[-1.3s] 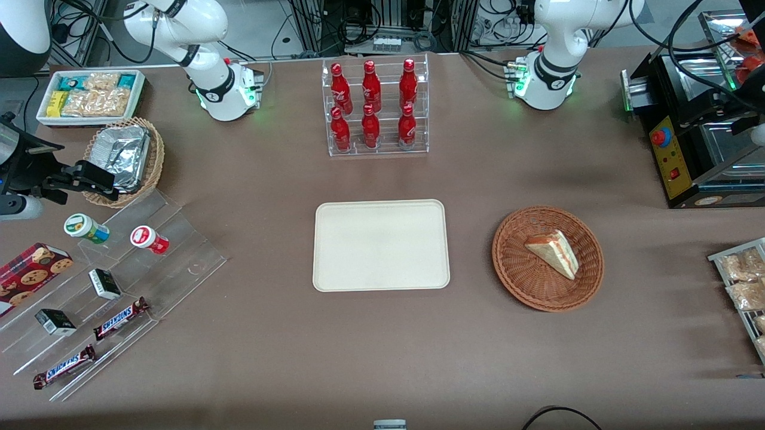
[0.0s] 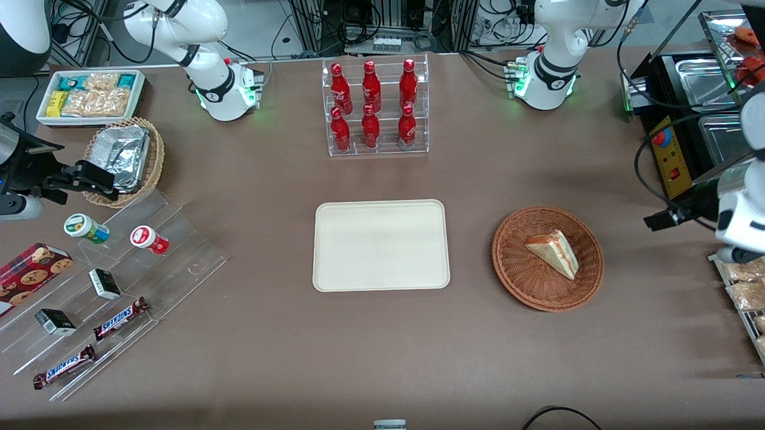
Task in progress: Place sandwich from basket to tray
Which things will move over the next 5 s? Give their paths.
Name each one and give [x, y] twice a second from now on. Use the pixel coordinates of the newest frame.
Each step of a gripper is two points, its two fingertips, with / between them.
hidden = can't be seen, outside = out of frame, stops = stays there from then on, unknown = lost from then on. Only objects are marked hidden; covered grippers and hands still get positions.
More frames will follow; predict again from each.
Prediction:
triangular sandwich: [553, 253] [553, 253] [553, 253] [553, 253] [553, 253] [553, 253] [553, 253] [554, 252] [554, 250] [512, 243] [452, 235]
gripper: [649, 220]/[688, 202] [631, 254]/[661, 230] [603, 261]/[629, 234] [578, 264]/[599, 236] [569, 255]/[589, 228] [555, 253]/[574, 226] [546, 251]/[564, 225] [550, 246]/[560, 231] [556, 242]/[560, 237] [514, 221]/[518, 218] [443, 209]/[448, 206]

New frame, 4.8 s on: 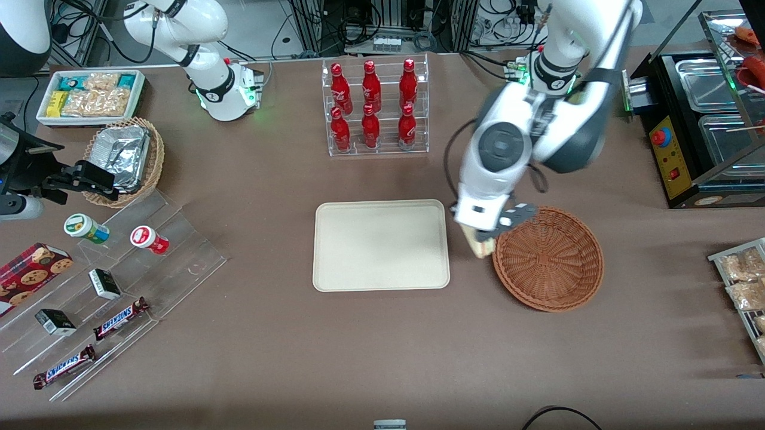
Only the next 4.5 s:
triangular sandwich: [478, 238] [427, 237] [400, 236] stops
gripper: [472, 210]/[477, 207] [417, 212]/[422, 210] [399, 219]/[403, 218] [396, 218]/[402, 217] [388, 222]/[417, 214] [457, 196]/[497, 181] [566, 143]/[614, 131] [649, 110]/[701, 103] [690, 103]/[742, 95] [692, 119]/[745, 115]

